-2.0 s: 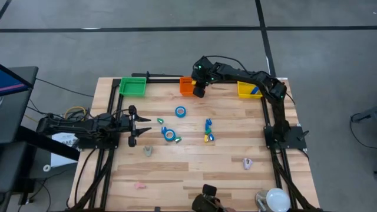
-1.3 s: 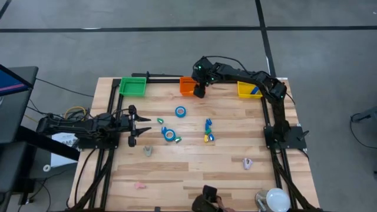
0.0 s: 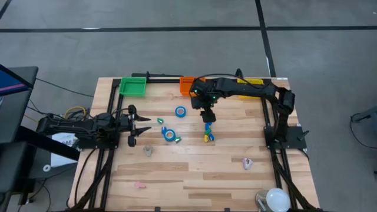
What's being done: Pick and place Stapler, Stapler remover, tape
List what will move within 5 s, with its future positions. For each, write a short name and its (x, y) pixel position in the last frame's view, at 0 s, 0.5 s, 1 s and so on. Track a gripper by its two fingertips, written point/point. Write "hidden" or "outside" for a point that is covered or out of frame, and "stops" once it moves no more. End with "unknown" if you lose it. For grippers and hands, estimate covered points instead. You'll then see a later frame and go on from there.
robot's right gripper: (200, 115)/(199, 108) (195, 115)/(198, 109) (192, 114)/(196, 108) (193, 116)/(197, 110) (199, 112)/(204, 106) (202, 115)/(208, 109) (206, 121)/(213, 113) (207, 124)/(214, 117) (208, 125)/(213, 119) (209, 123)/(211, 120) (207, 119)/(208, 117)

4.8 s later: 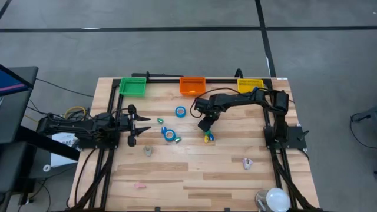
robot's right gripper: (209, 121)/(210, 120) (202, 109)/(203, 107) (197, 87)/(198, 85) (195, 80)/(196, 78) (195, 87)/(196, 85) (194, 87)/(195, 86) (194, 88)/(195, 85) (193, 89)/(197, 83) (193, 89)/(197, 83) (194, 108)/(196, 100) (196, 120)/(196, 112)

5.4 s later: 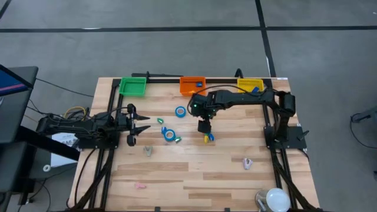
robot's right gripper: (201, 124)/(202, 116) (207, 125)/(207, 117) (207, 126)/(207, 119) (204, 124)/(206, 118) (205, 129)/(206, 121) (211, 131)/(213, 123) (217, 133)/(218, 126) (214, 138)/(216, 131) (208, 137)/(212, 130) stops

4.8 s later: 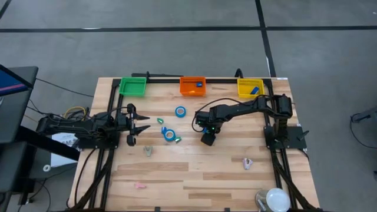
robot's right gripper: (210, 139)/(213, 133) (211, 138)/(213, 134) (211, 135)/(212, 133) (208, 128)/(208, 126) (200, 105)/(200, 104) (199, 86)/(200, 84) (198, 81)/(199, 80) (194, 82)/(195, 81) (194, 82)/(195, 81) (194, 84)/(196, 81) (193, 85)/(197, 80)

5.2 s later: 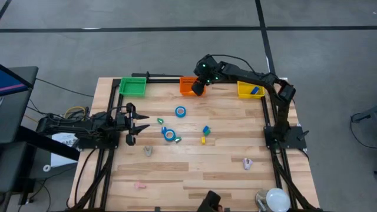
robot's right gripper: (192, 86)/(196, 81) (188, 102)/(190, 94) (186, 115)/(188, 107) (187, 117)/(188, 109) (188, 122)/(189, 113) (190, 127)/(190, 116) (191, 133)/(190, 121) (200, 142)/(197, 130) (209, 143)/(203, 132) (199, 137)/(198, 125) (195, 126)/(196, 114)

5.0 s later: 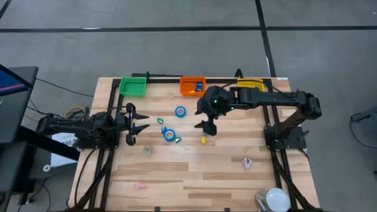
robot's right gripper: (195, 126)/(196, 114) (194, 124)/(195, 112) (194, 124)/(195, 113) (194, 130)/(193, 118) (198, 137)/(193, 126) (198, 137)/(193, 126) (199, 137)/(194, 126) (198, 123)/(201, 114) (199, 127)/(202, 118) (201, 133)/(204, 123) (201, 138)/(203, 128)

